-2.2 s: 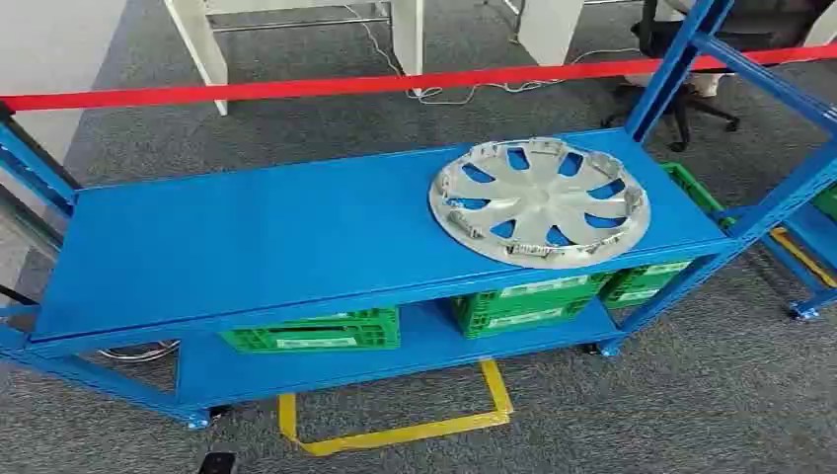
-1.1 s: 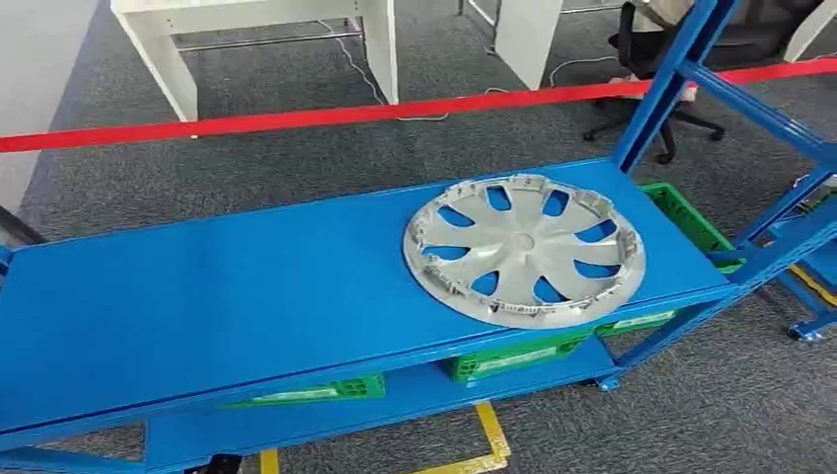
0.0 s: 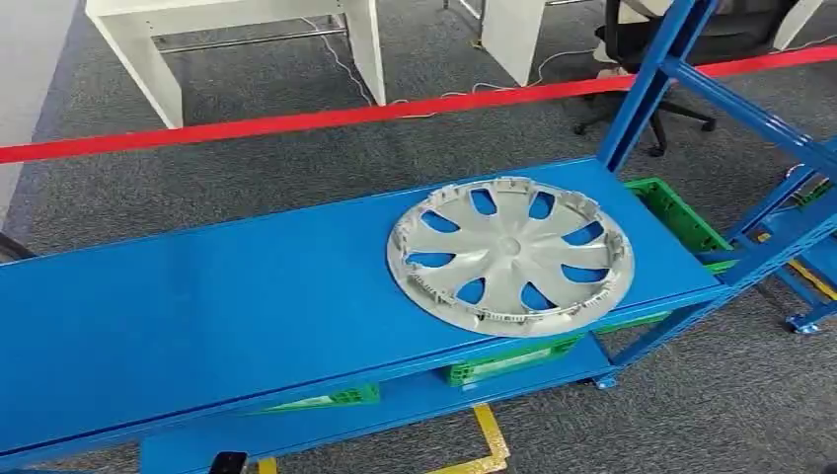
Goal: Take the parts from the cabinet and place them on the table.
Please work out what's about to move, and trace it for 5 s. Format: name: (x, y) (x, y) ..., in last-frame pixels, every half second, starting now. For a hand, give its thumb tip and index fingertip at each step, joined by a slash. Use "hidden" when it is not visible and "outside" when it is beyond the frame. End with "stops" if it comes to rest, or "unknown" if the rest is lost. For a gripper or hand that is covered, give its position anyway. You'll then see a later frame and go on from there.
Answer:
right robot hand: outside outside outside outside (734, 281)/(757, 227) (628, 278)/(646, 218) (555, 283)/(567, 220) (535, 296)/(542, 239) (536, 297)/(541, 247) (531, 301)/(538, 249) (511, 292)/(517, 255)

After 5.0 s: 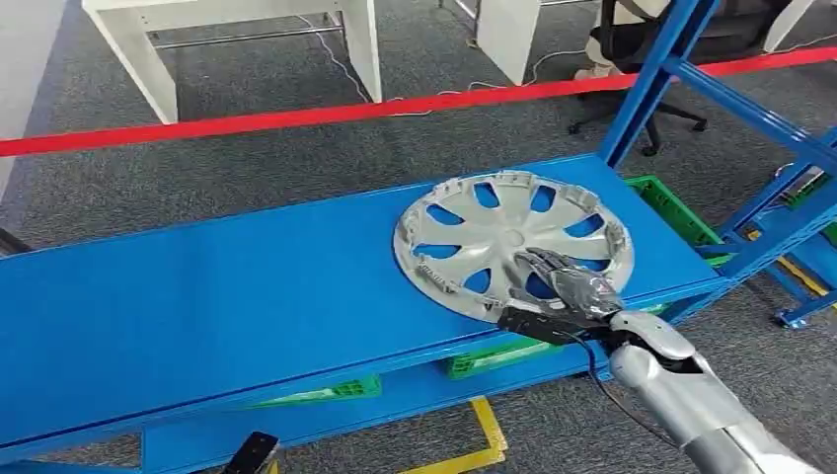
silver wheel cover: (514, 249) (511, 247) (507, 245) (490, 243) (498, 245) (487, 245) (497, 244) (489, 238) (483, 236) (479, 234) (486, 237)
right robot hand: (511, 292)/(517, 255) (502, 282)/(506, 251) (492, 272)/(496, 246) (505, 267)/(521, 218) (507, 271)/(528, 217) (498, 289)/(513, 232) (484, 294)/(489, 245) (491, 300)/(489, 256) (491, 299)/(485, 263) (488, 296)/(479, 270) (490, 295)/(483, 271)

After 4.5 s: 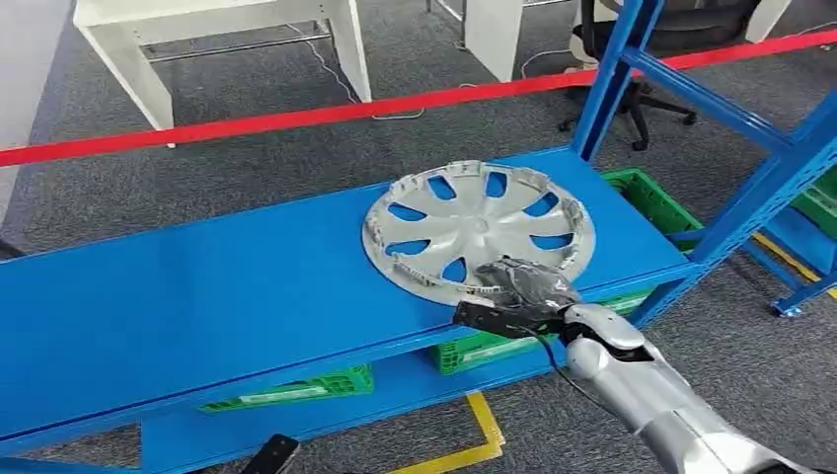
silver wheel cover: (479, 234) (486, 237) (500, 239) (543, 237) (570, 235) (574, 232) (577, 229) (559, 221) (552, 222) (568, 224) (568, 226)
right robot hand: (488, 296)/(479, 270) (490, 295)/(483, 271) (495, 295)/(492, 273) (512, 295)/(518, 274) (526, 294)/(538, 275) (535, 293)/(548, 274) (541, 293)/(553, 274) (530, 289)/(541, 268) (524, 290)/(536, 268) (519, 290)/(532, 268) (512, 291)/(526, 270)

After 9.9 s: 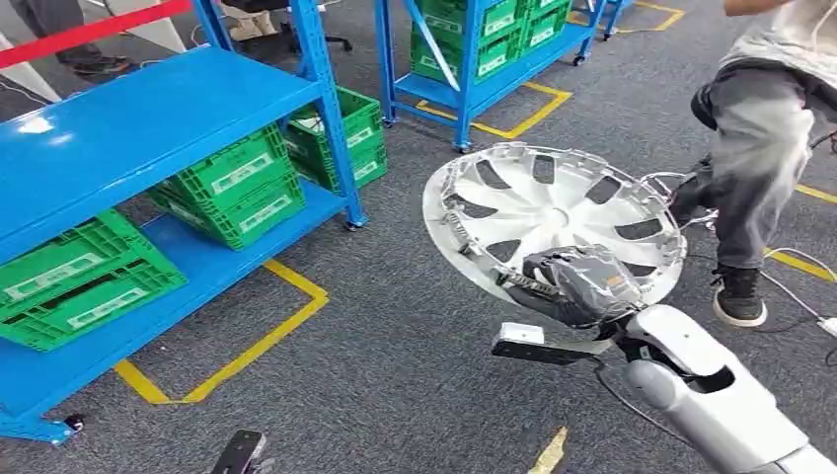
white curved plastic part: hidden hidden hidden hidden hidden (813, 149) (755, 130) (655, 106) (595, 98) (561, 98) (527, 97)
right robot hand: (506, 284)/(524, 264) (507, 285)/(524, 263) (508, 285)/(523, 262) (503, 281)/(517, 257) (493, 278)/(508, 252) stops

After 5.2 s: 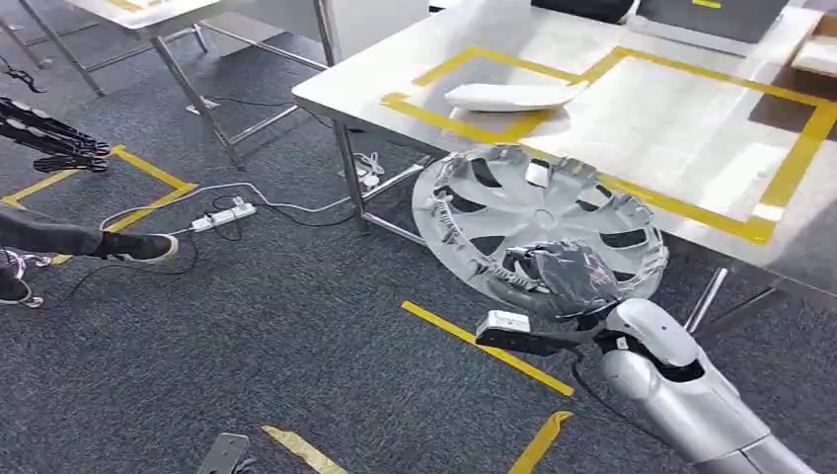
silver wheel cover: (540, 230) (553, 226) (565, 222) (565, 218) (557, 216) (559, 217) (548, 217) (596, 223) (643, 229) (691, 234) (696, 239)
white curved plastic part: (514, 97) (495, 106) (476, 116) (471, 125) (468, 133) (455, 143) (464, 155) (455, 164) (445, 173) (435, 182) (432, 180)
right robot hand: (489, 283)/(506, 257) (495, 279)/(512, 254) (501, 276)/(518, 251) (501, 272)/(518, 247) (495, 270)/(511, 245) (495, 270)/(511, 244) (492, 267)/(509, 242) (535, 265)/(550, 240) (579, 264)/(592, 237) (623, 262)/(633, 234) (632, 266)/(644, 231)

